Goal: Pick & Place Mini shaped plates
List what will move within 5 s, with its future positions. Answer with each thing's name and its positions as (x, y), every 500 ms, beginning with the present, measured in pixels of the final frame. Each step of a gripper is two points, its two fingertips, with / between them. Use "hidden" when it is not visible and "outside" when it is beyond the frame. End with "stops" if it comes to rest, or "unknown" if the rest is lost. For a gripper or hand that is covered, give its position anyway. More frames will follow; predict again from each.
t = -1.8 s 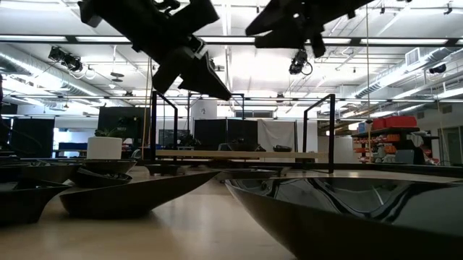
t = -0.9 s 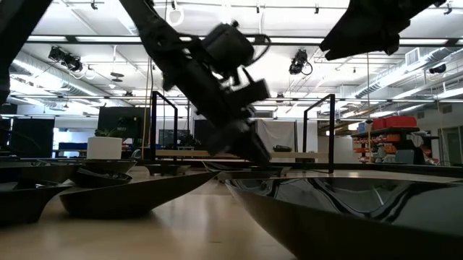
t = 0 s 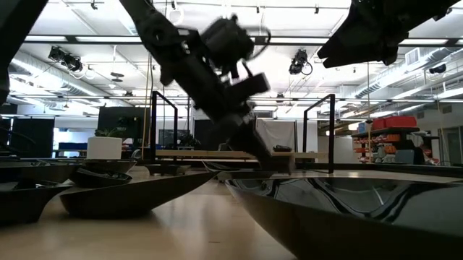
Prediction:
small black square dish: (274, 164) (234, 105) (206, 132) (198, 144) (197, 145) (203, 145) (207, 145) stops
robot's left gripper: (270, 157)/(270, 157) (227, 99)/(227, 99) (208, 123)/(208, 123) (202, 136)/(202, 136) (199, 137)/(199, 139) (207, 133)/(207, 137) (203, 137)/(204, 137) (213, 135)/(213, 135) (221, 135)/(221, 135) (119, 138)/(118, 138) (75, 156)/(75, 156)
robot's right gripper: (318, 56)/(324, 65) (318, 55)/(324, 64) (317, 52)/(322, 62) (316, 50)/(321, 60) (316, 50)/(321, 60) (315, 50)/(321, 60) (315, 50)/(321, 60) (315, 50)/(320, 60) (307, 50)/(313, 60) (299, 57)/(306, 67) (290, 50)/(297, 59)

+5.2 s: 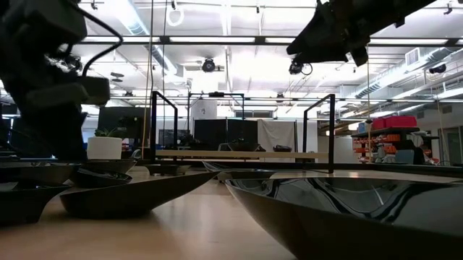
small black round bowl: (107, 167) (111, 168) (142, 145) (185, 97) (186, 97) (189, 99) (199, 105) (232, 111) (241, 125) (241, 139) (242, 143)
robot's left gripper: (84, 172)/(87, 170) (107, 165)/(108, 164) (145, 130)/(145, 130) (184, 90)/(184, 90) (185, 90)/(185, 90) (187, 88)/(187, 87) (201, 67)/(203, 61) (182, 52)/(183, 44) stops
robot's right gripper: (287, 52)/(295, 61) (287, 52)/(295, 61) (267, 35)/(273, 50) (190, 74)/(191, 70) (192, 98)/(188, 86) (190, 100)/(190, 99) (189, 101)/(189, 100) (233, 104)/(233, 104) (241, 129)/(241, 128) (242, 135)/(241, 134) (246, 136)/(245, 133)

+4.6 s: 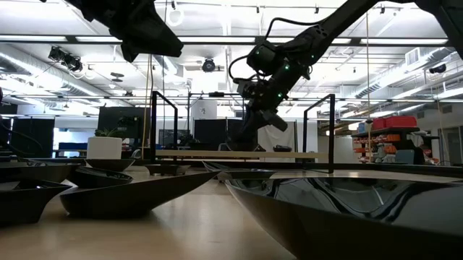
black teardrop dish: (226, 168) (226, 168) (226, 168) (226, 168) (226, 168) (223, 168) (229, 147) (260, 131) (280, 133) (283, 140) (282, 134)
black teardrop dish: (282, 149) (282, 149) (282, 149) (282, 149) (282, 149) (282, 149) (282, 149) (282, 149) (284, 149) (296, 149) (303, 149)
robot's right gripper: (241, 135)/(241, 134) (247, 133)/(245, 128) (234, 95)/(237, 96) (224, 85)/(229, 90) (221, 163)/(230, 163) (218, 172)/(221, 172) (221, 144)/(221, 144) (270, 116)/(270, 116) (283, 127)/(283, 127) (286, 139)/(287, 139) (281, 133)/(281, 133)

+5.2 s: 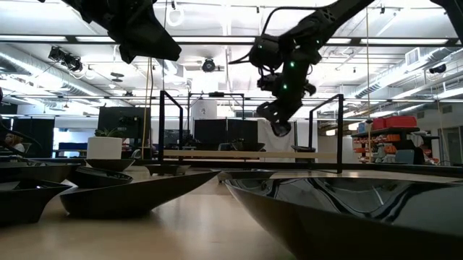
black teardrop dish: (281, 129) (287, 140) (286, 147) (288, 147) (291, 148) stops
robot's right gripper: (281, 123)/(282, 123) (289, 137)/(290, 137) (287, 143)/(288, 143) (280, 136)/(287, 135) (284, 130)/(289, 129) (274, 130)/(284, 129) (286, 94)/(293, 92) (343, 100)/(348, 98) (344, 97)/(347, 97) (303, 73)/(303, 73) (270, 108)/(272, 107)

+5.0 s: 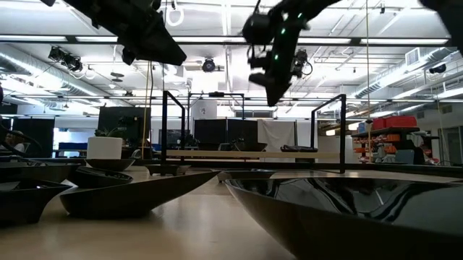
black teardrop dish: (293, 149) (293, 149) (296, 149) (298, 149) (301, 149) (303, 149) (304, 149) (307, 149) (309, 149) (312, 148) (314, 146)
robot's right gripper: (270, 108)/(272, 107) (281, 134)/(291, 131) (289, 143)/(298, 140) (286, 144)/(296, 141) (287, 146)/(296, 144) (283, 146)/(292, 146) (292, 144)/(300, 141) (295, 150)/(301, 146) (300, 152)/(305, 148) (298, 153)/(303, 150) (299, 152)/(300, 151)

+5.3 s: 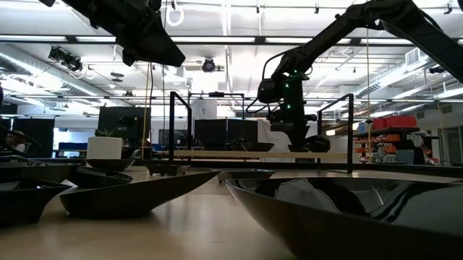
black teardrop dish: (315, 144) (297, 118) (288, 97) (316, 139) (312, 166) (313, 171) stops
robot's left gripper: (181, 64)/(184, 59) (181, 64)/(184, 59) (181, 65)/(183, 61) (172, 67)/(174, 63) stops
robot's right gripper: (296, 151)/(297, 150) (276, 122)/(277, 122) (257, 93)/(259, 94) (283, 141)/(284, 140) (272, 159)/(274, 157) (281, 119)/(288, 121) (293, 123)/(301, 127) (285, 128)/(286, 128) (296, 150)/(296, 150) (298, 152)/(298, 152) (284, 136)/(284, 136)

